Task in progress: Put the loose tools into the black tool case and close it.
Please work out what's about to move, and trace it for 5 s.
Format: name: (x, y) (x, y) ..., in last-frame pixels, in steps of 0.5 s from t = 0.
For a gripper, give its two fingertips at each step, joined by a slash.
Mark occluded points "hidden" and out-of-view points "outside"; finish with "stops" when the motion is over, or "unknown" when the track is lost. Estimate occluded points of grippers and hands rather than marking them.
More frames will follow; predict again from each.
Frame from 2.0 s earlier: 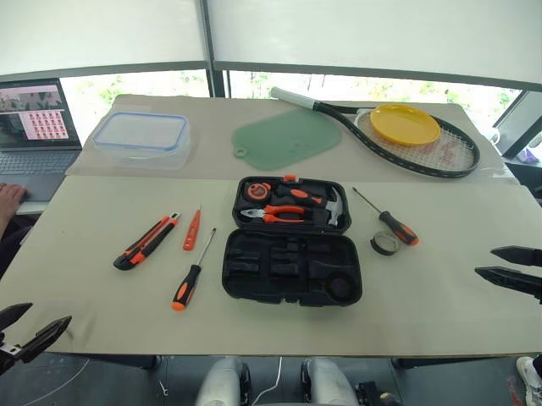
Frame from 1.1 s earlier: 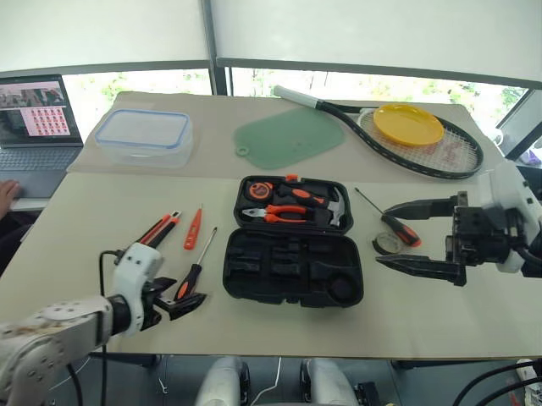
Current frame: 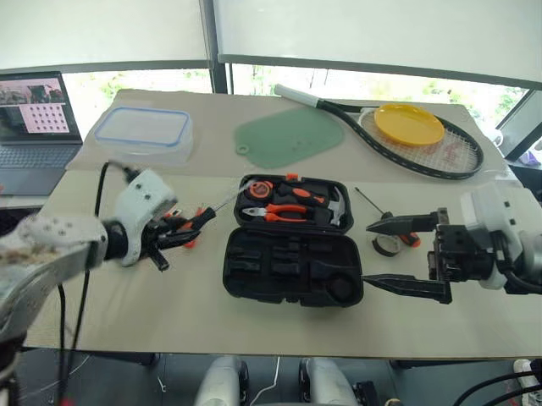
black and orange screwdriver: (207, 215) (281, 238) (288, 239) (287, 237) (288, 236) (287, 235) (289, 235) (288, 236) (286, 237) (280, 235) (280, 235)
left gripper: (191, 221)/(201, 233) (257, 233)/(255, 243) (268, 232)/(266, 243) (273, 223)/(269, 231) (279, 219)/(273, 226) (280, 224)/(276, 229) (290, 223)/(287, 228) (289, 231)/(284, 235) (283, 228)/(276, 232) (248, 218)/(243, 260) (252, 218)/(250, 264)
right gripper: (366, 228)/(362, 278) (374, 236)/(365, 282) (388, 232)/(371, 274) (391, 230)/(373, 271) (392, 229)/(374, 269) (393, 229)/(374, 269) (395, 229)/(375, 268) (403, 232)/(381, 268) (415, 238)/(390, 269) (497, 245)/(463, 261) (434, 232)/(406, 247)

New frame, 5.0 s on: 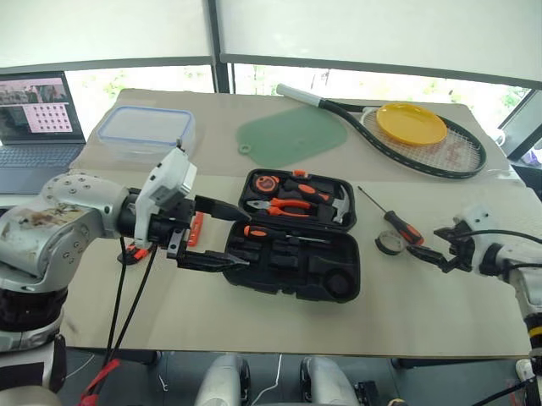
black and orange screwdriver: (393, 220) (391, 219) (335, 206) (307, 243) (305, 248) stops
left gripper: (252, 218)/(250, 264) (252, 216)/(251, 262) (226, 235)/(224, 280) (224, 232)/(224, 277) (224, 229)/(224, 274) (224, 227)/(224, 271) (224, 227)/(224, 271) (222, 228)/(223, 271) (222, 224)/(223, 267) (221, 225)/(222, 267) (198, 229)/(206, 266)
right gripper: (434, 232)/(406, 247) (417, 231)/(404, 241) (366, 214)/(361, 228) (339, 240)/(340, 255) (334, 244)/(334, 259) (329, 224)/(325, 256) (303, 235)/(304, 240) (297, 245)/(298, 250) (286, 239)/(287, 243) (286, 241)/(287, 245) (290, 232)/(292, 244)

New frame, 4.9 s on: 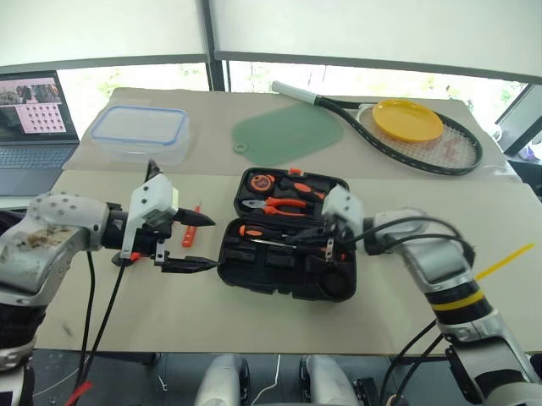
orange voltage tester pen: (194, 226) (197, 224) (193, 226) (195, 225) (207, 223) (248, 239) (267, 247) (267, 248) stops
left gripper: (216, 223)/(219, 264) (125, 254)/(154, 277) (166, 237)/(185, 245) (189, 221)/(206, 231) (203, 221)/(213, 227) (240, 234)/(236, 244) (258, 242)/(254, 251) (262, 241)/(256, 252) (270, 237)/(256, 255) (269, 240)/(260, 251) (268, 243)/(264, 248)
right gripper: (284, 239)/(285, 244) (315, 208)/(316, 244) (321, 209)/(317, 252) (320, 213)/(311, 256) (329, 216)/(317, 261) (345, 220)/(331, 266) (348, 222)/(332, 266) (348, 222)/(332, 264) stops

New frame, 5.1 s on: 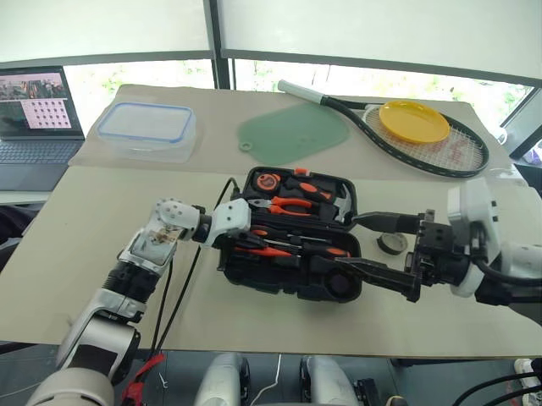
black tool case: (292, 236) (287, 236) (281, 236) (291, 236) (291, 236) (291, 236) (291, 236) (291, 236) (293, 236) stops
black and orange screwdriver: (282, 235) (276, 236) (269, 236) (279, 234) (279, 234) (279, 234) (279, 234) (279, 234) (281, 234) stops
black and orange screwdriver: (307, 248) (301, 248) (294, 248) (304, 248) (304, 248) (304, 248) (304, 248) (304, 248) (306, 248) stops
orange voltage tester pen: (264, 250) (258, 251) (252, 252) (261, 250) (261, 250) (261, 250) (261, 250) (261, 250) (263, 249) stops
orange and black utility knife: (150, 235) (141, 240) (133, 244) (145, 238) (145, 238) (150, 233) (275, 259) (270, 270) (273, 271) stops
left gripper: (268, 243)/(263, 248) (190, 244)/(195, 257) (113, 244)/(127, 266) (107, 248)/(133, 268) (141, 226)/(162, 247) (148, 227)/(160, 240) (269, 248)/(259, 268) (268, 258)/(258, 278) (261, 259)/(252, 277) (253, 260)/(245, 276) (244, 261)/(238, 275)
right gripper: (351, 219)/(335, 260) (331, 215)/(320, 257) (310, 211)/(305, 254) (302, 216)/(299, 259) (296, 222)/(293, 266) (302, 218)/(297, 261) (329, 230)/(318, 272) (339, 234)/(324, 275) (340, 232)/(324, 272) stops

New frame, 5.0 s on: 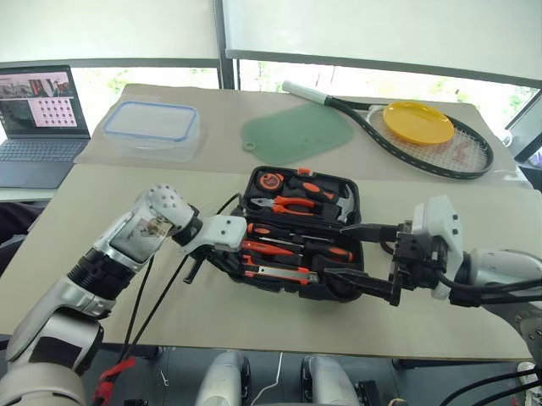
black tool case: (296, 236) (296, 236) (296, 236) (294, 236) (294, 236) (294, 236) (294, 236) (294, 236) (294, 236) (294, 236) (300, 256)
black and orange screwdriver: (285, 234) (285, 234) (285, 234) (282, 234) (282, 234) (282, 234) (282, 234) (282, 234) (282, 234) (282, 234) (285, 255)
black and orange screwdriver: (310, 248) (310, 248) (310, 248) (307, 248) (307, 248) (307, 248) (307, 248) (307, 248) (307, 248) (307, 248) (313, 268)
orange voltage tester pen: (267, 249) (267, 249) (267, 249) (264, 249) (264, 249) (264, 249) (264, 249) (264, 249) (264, 249) (264, 249) (268, 275)
orange and black utility knife: (276, 273) (276, 273) (276, 273) (274, 272) (274, 272) (274, 272) (274, 272) (274, 272) (274, 272) (274, 272) (280, 301)
roll of black tape: (395, 243) (395, 243) (395, 243) (391, 241) (391, 241) (393, 242) (340, 254) (341, 278) (340, 282) (340, 282) (352, 304)
left gripper: (244, 261)/(238, 275) (258, 259)/(253, 267) (268, 258)/(263, 263) (256, 216)/(257, 243) (259, 223)/(258, 268) (256, 220)/(258, 265) (257, 233)/(257, 277) (253, 231)/(252, 276) (231, 214)/(235, 249) (225, 231)/(224, 236) (229, 263)/(227, 268)
right gripper: (340, 230)/(324, 270) (340, 230)/(324, 269) (348, 234)/(329, 270) (443, 258)/(415, 277) (395, 239)/(375, 260) (389, 238)/(379, 245) (334, 258)/(325, 267) (340, 280)/(331, 293) (354, 239)/(345, 266) (366, 244)/(365, 247) (368, 261)/(368, 266)

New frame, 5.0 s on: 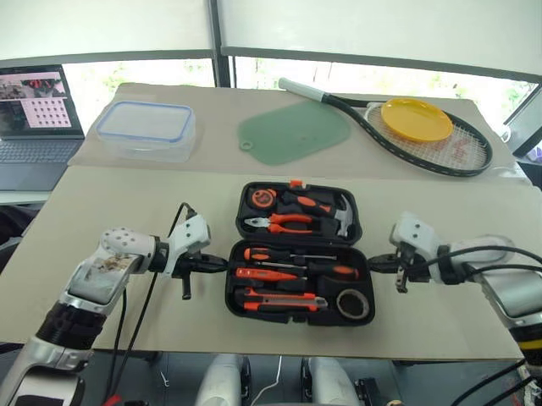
black tool case: (300, 256) (298, 261) (296, 261) (298, 260) (299, 258) (308, 211) (314, 213) (309, 241) (310, 246) (313, 248) (315, 249)
black and orange screwdriver: (285, 255) (283, 259) (280, 260) (283, 259) (284, 258) (291, 228) (294, 226) hidden hidden hidden hidden
black and orange screwdriver: (313, 268) (311, 273) (309, 273) (311, 273) (311, 271) (318, 239) (322, 235) hidden hidden hidden hidden
orange voltage tester pen: (268, 275) (266, 280) (263, 281) (266, 279) (267, 278) (279, 247) (281, 244) (273, 245) hidden hidden hidden
orange and black utility knife: (280, 301) (279, 306) (277, 308) (279, 306) (280, 304) (293, 269) (296, 265) (286, 265) hidden hidden hidden
roll of black tape: (352, 304) (352, 309) (350, 309) (351, 310) (352, 306) (360, 266) (361, 261) (353, 262) hidden hidden hidden
left gripper: (229, 263)/(227, 268) (238, 244)/(237, 249) (251, 216)/(250, 220) (243, 215)/(242, 220) (241, 215)/(240, 220) (244, 180)/(246, 186) (246, 193)/(247, 198) (216, 206)/(229, 222) (188, 217)/(202, 233) (250, 195)/(250, 200) (255, 226)/(252, 231)
right gripper: (368, 261)/(368, 266) (363, 246)/(364, 251) (355, 219)/(357, 223) (346, 222)/(347, 226) (353, 222)/(354, 227) (365, 188)/(365, 193) (373, 193)/(371, 198) (387, 220)/(373, 239) (379, 302)/(376, 325) (350, 295)/(350, 299) (354, 270)/(353, 274)

